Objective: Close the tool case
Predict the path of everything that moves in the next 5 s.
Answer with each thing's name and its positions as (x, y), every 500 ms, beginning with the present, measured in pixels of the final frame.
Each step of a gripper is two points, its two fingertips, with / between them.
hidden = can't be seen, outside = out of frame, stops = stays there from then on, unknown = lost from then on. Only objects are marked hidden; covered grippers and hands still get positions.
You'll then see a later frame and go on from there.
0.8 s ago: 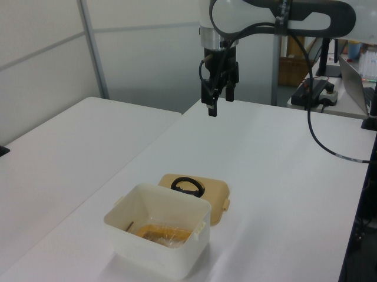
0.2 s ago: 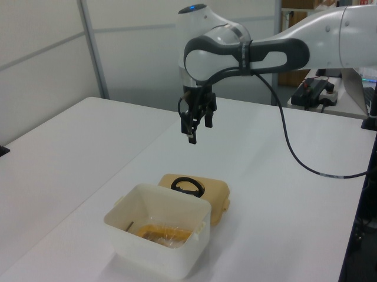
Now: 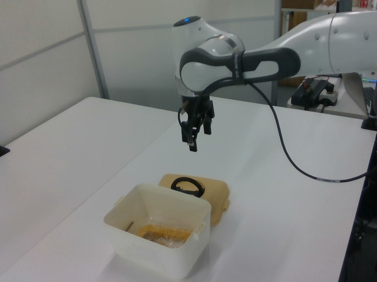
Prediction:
tan lid with black handle: (188, 198) (188, 198) (188, 198) (188, 198) (189, 197) (190, 187) (200, 165) (190, 177) (172, 200) (159, 215) (156, 211)
gripper: (207, 135)/(194, 151) (201, 156)/(189, 173) (199, 167)/(190, 184) (192, 175)/(186, 188) (190, 180)/(189, 183) (190, 175)/(189, 177) (199, 147)/(198, 149) (196, 146)/(194, 148) (174, 177)/(172, 179) (157, 194)/(154, 196) (155, 187)/(153, 190)

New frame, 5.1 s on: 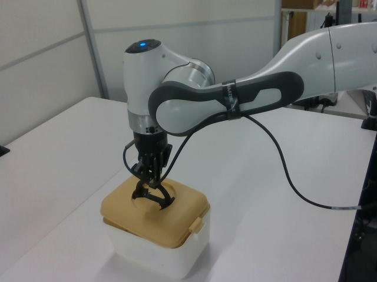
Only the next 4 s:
gripper: (155, 185)/(153, 187) (156, 184)/(153, 186) (157, 186)/(154, 188) (167, 178)/(154, 192) (191, 142)/(172, 161) (219, 109)/(201, 124) (235, 98)/(215, 111) (237, 101)/(218, 114) (238, 102)/(218, 115)

